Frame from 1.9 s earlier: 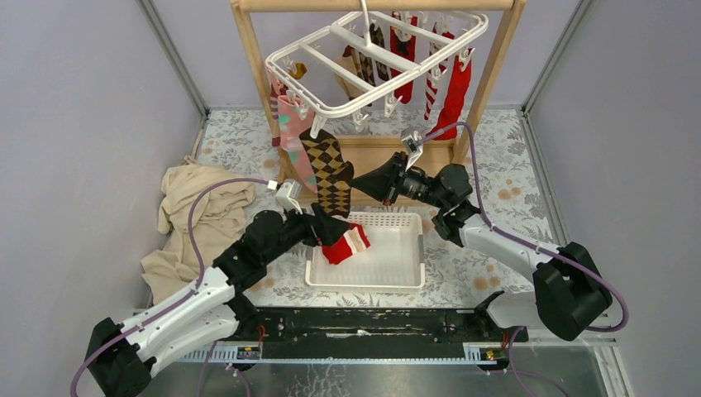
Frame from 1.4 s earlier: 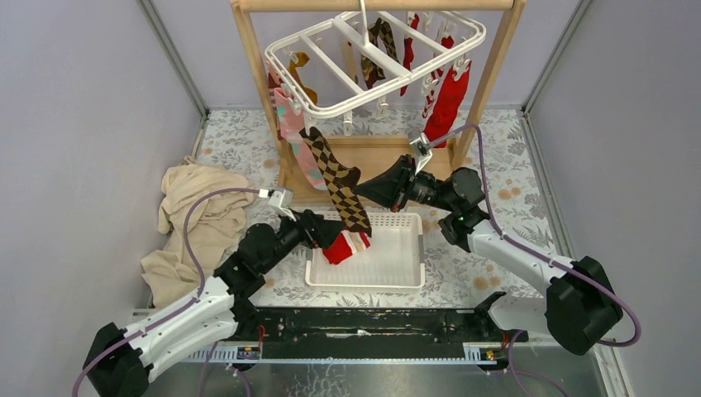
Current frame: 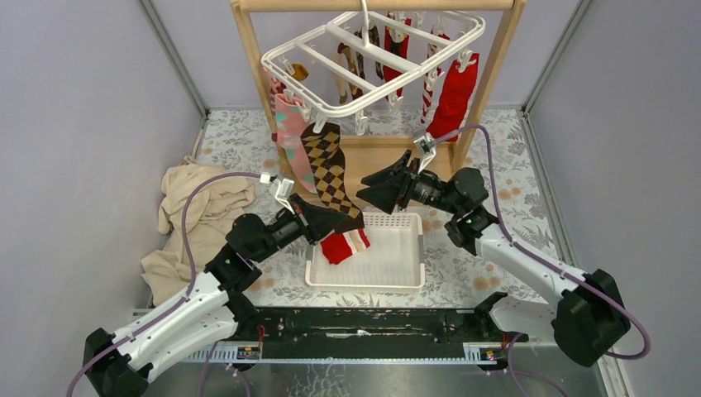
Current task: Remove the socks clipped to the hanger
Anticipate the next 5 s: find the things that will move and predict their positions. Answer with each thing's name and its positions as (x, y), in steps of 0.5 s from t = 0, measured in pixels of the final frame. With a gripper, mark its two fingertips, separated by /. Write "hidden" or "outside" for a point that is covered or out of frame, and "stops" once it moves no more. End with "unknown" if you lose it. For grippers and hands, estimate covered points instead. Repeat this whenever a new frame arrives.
brown argyle sock: (330, 175) (334, 182) (339, 188) (344, 193) (347, 197) (350, 203) (349, 233) (352, 242) (362, 257) stops
robot's left gripper: (347, 213)/(347, 213) (345, 219)/(345, 219) (350, 227)/(350, 227) (352, 235)/(352, 235) (353, 238)/(353, 238) (355, 240)/(355, 240) (354, 243)/(354, 243) (366, 254)/(366, 254) (380, 263)/(383, 265) (360, 226)/(385, 235) (303, 220)/(330, 219)
robot's right gripper: (358, 191)/(362, 179) (363, 175)/(370, 160) (331, 145)/(345, 133) (325, 134)/(342, 123) (320, 128)/(337, 117) (324, 119)/(336, 112) (324, 121)/(338, 112) (343, 146)/(365, 134) (364, 164)/(389, 154) (364, 169)/(390, 161) (329, 166)/(350, 156)

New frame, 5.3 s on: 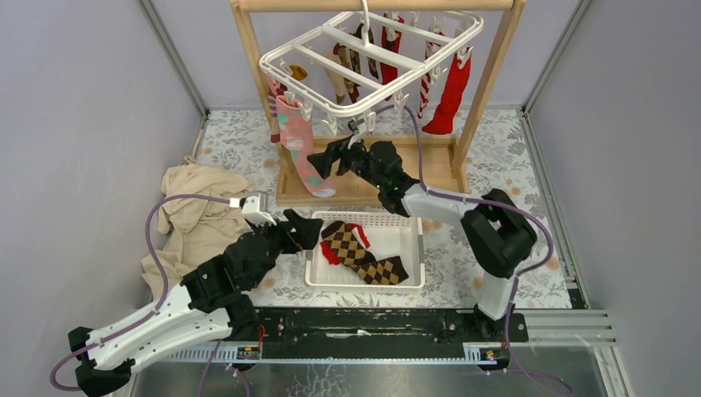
pink patterned sock: (300, 148) (300, 148) (316, 155) (340, 159) (366, 161) (383, 158) (384, 160) (379, 166) (360, 173) (338, 177) (333, 179)
beige sock with purple stripes: (274, 113) (274, 113) (281, 124) (284, 128) (289, 133) (299, 141) (300, 144) (294, 142) (292, 139) (283, 138) (294, 134)
robot's left gripper: (295, 222)/(322, 220) (292, 224)/(319, 221) (291, 223)/(318, 221) (294, 217)/(322, 216) (305, 180)/(334, 179) (311, 169)/(339, 167) (318, 161)/(346, 160) (327, 161)/(353, 165) (325, 185)/(347, 191) (335, 202)/(352, 213) (337, 205)/(351, 218)
robot's right gripper: (309, 156)/(328, 144) (305, 161)/(308, 159) (319, 158)/(320, 157) (343, 177)/(343, 176) (373, 171)/(373, 171) (392, 153)/(392, 153) (392, 144)/(392, 144) (393, 161)/(393, 161) (370, 184)/(370, 184) (351, 192)/(351, 192) (345, 191)/(345, 191)

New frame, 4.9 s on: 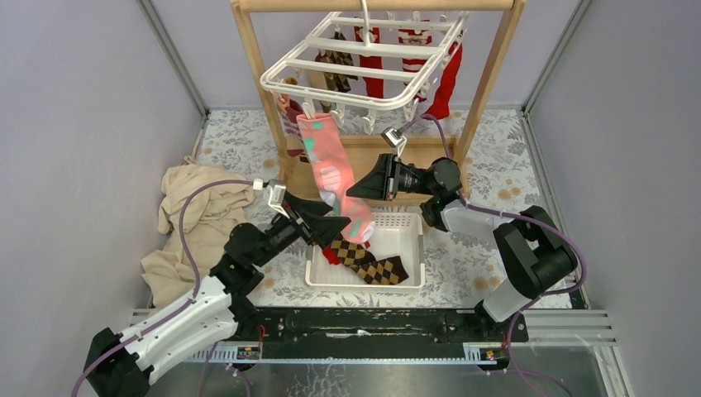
pink patterned sock: (334, 179) (326, 178) (317, 176) (309, 175) (306, 178) (307, 178) (316, 181) (328, 182) (340, 183) (343, 185) (344, 187)
beige sock with purple stripes: (292, 130) (289, 134) (283, 134) (277, 134) (285, 130) (280, 130) (300, 145) (314, 152) (327, 158) (325, 159) (320, 157)
robot's left gripper: (336, 205)/(351, 218) (343, 210)/(347, 214) (330, 208)/(331, 208) (317, 206)/(318, 206) (312, 212)/(313, 212) (312, 213)/(313, 213) (313, 213)/(314, 214) (325, 215)/(326, 215) (335, 214)/(336, 214) (341, 217)/(342, 217) (343, 219)/(344, 219)
robot's right gripper: (346, 192)/(346, 191) (336, 194)/(336, 194) (339, 193)/(340, 191) (331, 205)/(338, 196) (299, 197)/(310, 183) (291, 122)/(304, 109) (330, 100)/(343, 93) (358, 85)/(371, 78) (364, 92)/(376, 83) (367, 106)/(378, 95) (343, 134)/(354, 122)

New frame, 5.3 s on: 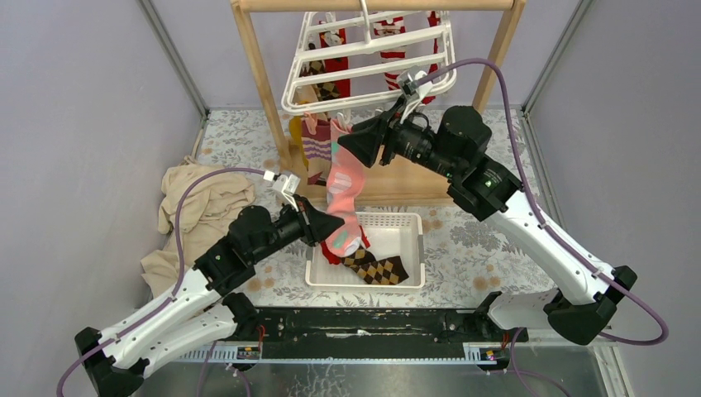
pink patterned sock: (344, 189) (344, 190) (346, 191) (348, 192) (350, 192) (352, 193) (352, 193) (352, 193) (354, 193) (353, 201) (352, 232)
robot's left gripper: (344, 220)/(345, 221) (345, 223)/(346, 223) (347, 224)/(348, 224) (348, 224)/(349, 225) (349, 225)/(351, 225) (351, 226)/(352, 226) (353, 227)/(354, 228) (354, 228)/(355, 229) (355, 228)/(356, 229) stops
robot's right gripper: (339, 138)/(352, 127) (340, 133)/(356, 122) (335, 128)/(352, 118) (337, 127)/(354, 117) (349, 136)/(365, 126) (340, 134)/(357, 124) (336, 128)/(353, 118) (334, 118)/(353, 109) (336, 110)/(354, 102) (341, 107)/(348, 104) (335, 126)/(360, 115)

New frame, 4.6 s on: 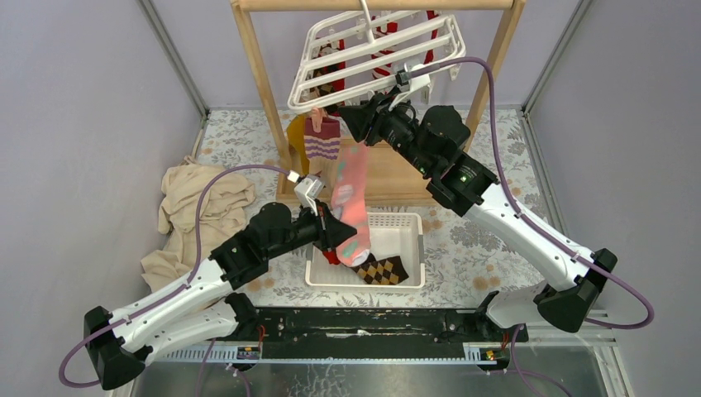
pink patterned sock: (350, 204) (353, 236) (358, 246) (372, 244) (383, 238) stops
beige sock with purple stripes: (322, 155) (313, 161) (336, 153) (328, 159) (322, 160) (315, 157) (314, 157) (324, 162) (332, 168) (340, 170) (345, 171)
robot's left gripper: (356, 230)/(357, 231) (357, 234)/(358, 235) (362, 241)/(364, 242) (347, 241)/(370, 248) (327, 227)/(352, 233) (314, 225)/(338, 231) (311, 226)/(335, 232) (307, 224)/(331, 228) (313, 208)/(337, 214) (325, 169)/(351, 185) (317, 144)/(346, 161)
robot's right gripper: (339, 108)/(350, 103) (338, 134)/(363, 123) (360, 166)/(385, 157) (365, 180)/(390, 171) (359, 185)/(382, 176) (328, 189)/(347, 175) (310, 177)/(314, 173) (331, 180)/(333, 178) (340, 198)/(341, 197) (346, 197)/(346, 196) (349, 196)/(350, 196)

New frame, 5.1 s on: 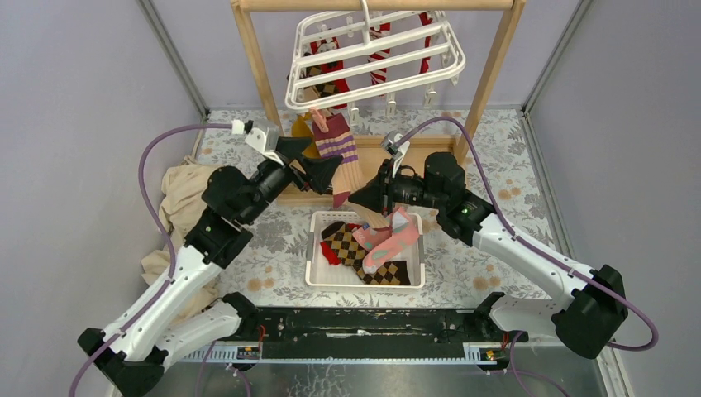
beige sock with purple stripes: (345, 170) (347, 172) (348, 171) (349, 171) (349, 171) (349, 171) (349, 171) (355, 186) (367, 217) (374, 242) (369, 252)
robot's left gripper: (313, 138)/(341, 154) (319, 126)/(341, 145) (322, 117)/(341, 138) (325, 112)/(339, 131) (322, 111)/(332, 125) (319, 106)/(327, 118) (319, 106)/(324, 112) (320, 106)/(323, 111) (318, 108)/(322, 113) (318, 128)/(328, 137) (324, 149)/(334, 159)
robot's right gripper: (350, 197)/(350, 196) (353, 196)/(353, 196) (353, 196)/(354, 196) (354, 195)/(354, 195) (354, 196)/(354, 195) (355, 196)/(355, 196) (354, 196)/(355, 196) (354, 196)/(354, 196) (363, 223)/(363, 223) (363, 238)/(363, 238) (352, 249)/(357, 246)

